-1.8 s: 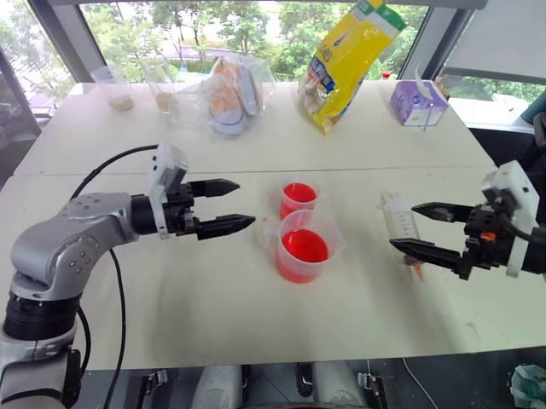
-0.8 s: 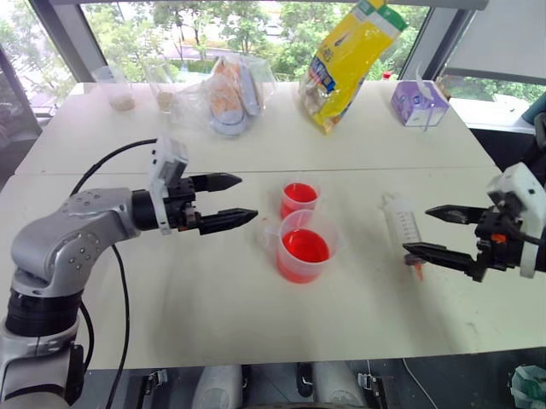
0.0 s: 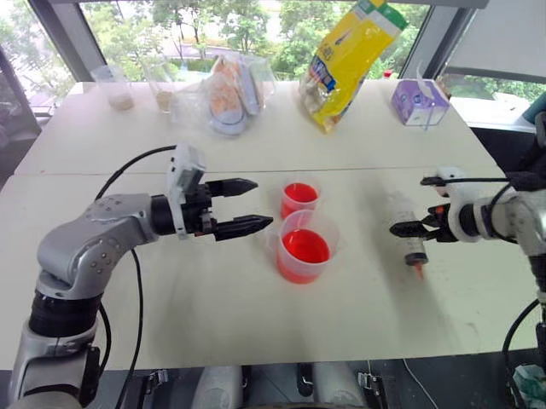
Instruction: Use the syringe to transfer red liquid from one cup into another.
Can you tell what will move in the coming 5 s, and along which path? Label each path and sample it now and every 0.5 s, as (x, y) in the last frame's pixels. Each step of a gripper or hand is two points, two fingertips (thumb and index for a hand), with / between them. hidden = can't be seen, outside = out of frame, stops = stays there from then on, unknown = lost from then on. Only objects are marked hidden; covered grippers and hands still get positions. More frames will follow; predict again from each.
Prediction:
large clear plastic syringe: (404, 230) (411, 230) (384, 152) (335, 158) (304, 205) (300, 221) (299, 224) (298, 223) stops
left gripper: (274, 220)/(258, 185) (275, 221)/(258, 187) (275, 211)/(258, 176) (276, 196)/(260, 161) (280, 193)/(264, 158) (285, 196)/(270, 161) (291, 197)/(278, 161) (299, 191)/(285, 157) (302, 186)/(291, 171) (302, 183)/(293, 177) (300, 178)/(292, 171)
right gripper: (389, 230)/(401, 226) (386, 222)/(396, 218) (359, 143)/(379, 132) (313, 152)/(345, 139) (284, 204)/(313, 187) (281, 222)/(308, 202) (279, 227)/(306, 206) stops
human hand: outside outside outside (541, 217)/(534, 223) (529, 202)/(524, 208) (523, 199)/(520, 205) (519, 197)/(520, 204) stops

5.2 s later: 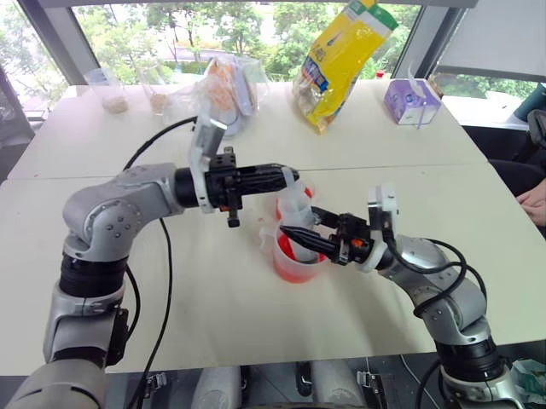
large clear plastic syringe: (297, 219) (295, 217) (302, 185) (313, 135) (311, 109) (301, 122) (298, 127) (299, 128) (304, 127) (308, 120) (307, 110)
left gripper: (299, 176)/(291, 169) (296, 171)/(287, 164) (271, 177)/(265, 157) (249, 181)/(231, 153) (275, 142)/(255, 113) (309, 108)/(287, 78) (321, 91)/(302, 67) (312, 80)/(303, 71) (312, 89)/(305, 84) (314, 104)/(306, 99) (314, 110)/(306, 105)
right gripper: (279, 227)/(305, 207) (278, 227)/(305, 207) (282, 197)/(312, 178) (289, 147)/(324, 130) (289, 116)/(321, 103) (282, 125)/(309, 113) (279, 129)/(305, 117) (280, 130)/(305, 118) (285, 126)/(311, 115) (290, 119)/(316, 106) (290, 113)/(316, 97)

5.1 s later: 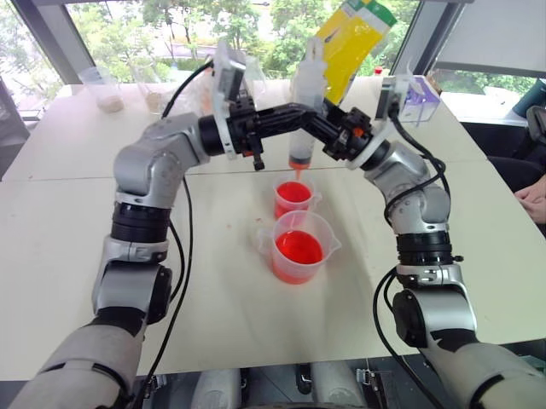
large clear plastic syringe: (307, 108) (309, 108) (309, 111) (307, 119) (302, 127) (301, 130) (301, 134) (299, 135) (306, 130) (380, 112) (404, 232)
left gripper: (314, 112)/(306, 107) (313, 111)/(297, 87) (317, 102)/(299, 76) (321, 92)/(305, 72) (320, 80)/(307, 72) (318, 85)/(306, 77) (316, 91)/(306, 83) (310, 98)/(292, 74) (265, 96)/(243, 67) (258, 167)/(237, 140) (266, 196)/(247, 168)
right gripper: (290, 112)/(317, 95) (291, 111)/(318, 95) (290, 113)/(318, 98) (288, 119)/(315, 106) (282, 127)/(309, 114) (281, 129)/(308, 116) (281, 130)/(308, 117) (279, 130)/(306, 116) (286, 125)/(312, 112) (361, 101)/(381, 95) (381, 219)/(392, 216)

